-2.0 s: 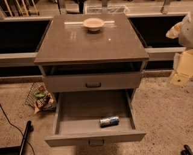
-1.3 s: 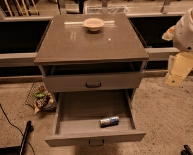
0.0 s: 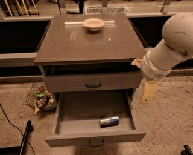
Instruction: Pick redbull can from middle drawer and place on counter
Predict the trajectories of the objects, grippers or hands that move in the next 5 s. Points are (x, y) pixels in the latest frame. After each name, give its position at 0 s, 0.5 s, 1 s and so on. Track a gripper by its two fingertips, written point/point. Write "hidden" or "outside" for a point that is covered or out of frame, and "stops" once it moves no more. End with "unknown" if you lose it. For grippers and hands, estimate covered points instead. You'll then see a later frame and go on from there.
robot gripper with yellow fingers: (132, 63)/(144, 102) (125, 70)/(137, 107) (115, 78)/(128, 113) (111, 84)/(124, 117) (111, 86)/(124, 117) (109, 92)/(122, 122) (110, 97)/(121, 124) (110, 99)/(119, 125) (110, 100)/(118, 125) (109, 102)/(117, 127) (108, 105)/(114, 126)

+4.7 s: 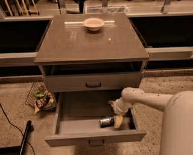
silver and blue Red Bull can: (109, 121) (108, 120) (107, 119) (107, 119) (110, 118) (113, 116) (117, 112) (123, 106) (126, 104) (128, 97) (128, 86)
robot gripper with yellow fingers: (109, 102)/(116, 127) (108, 106)/(113, 126) (107, 109)/(110, 124) (106, 112)/(107, 124) (109, 112)/(111, 124) (111, 110)/(113, 122) (116, 106)/(118, 118) (122, 100)/(125, 113) (124, 98)/(128, 110) (126, 90)/(131, 103) (126, 79)/(130, 93)

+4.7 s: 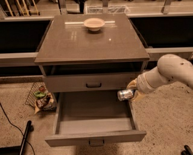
silver and blue Red Bull can: (129, 94) (127, 82) (125, 71) (124, 61) (122, 56) (121, 50) (119, 40) (116, 39) (114, 39) (113, 40) (112, 38)
robot gripper with yellow fingers: (127, 87)/(132, 101) (125, 75)/(130, 89) (123, 63)/(128, 77) (121, 54)/(126, 68) (119, 49)/(124, 64) (118, 43)/(122, 57) (117, 34)/(119, 47) (114, 32)/(115, 46) (113, 32)/(112, 46) (112, 33)/(111, 46) (111, 31)/(110, 45)

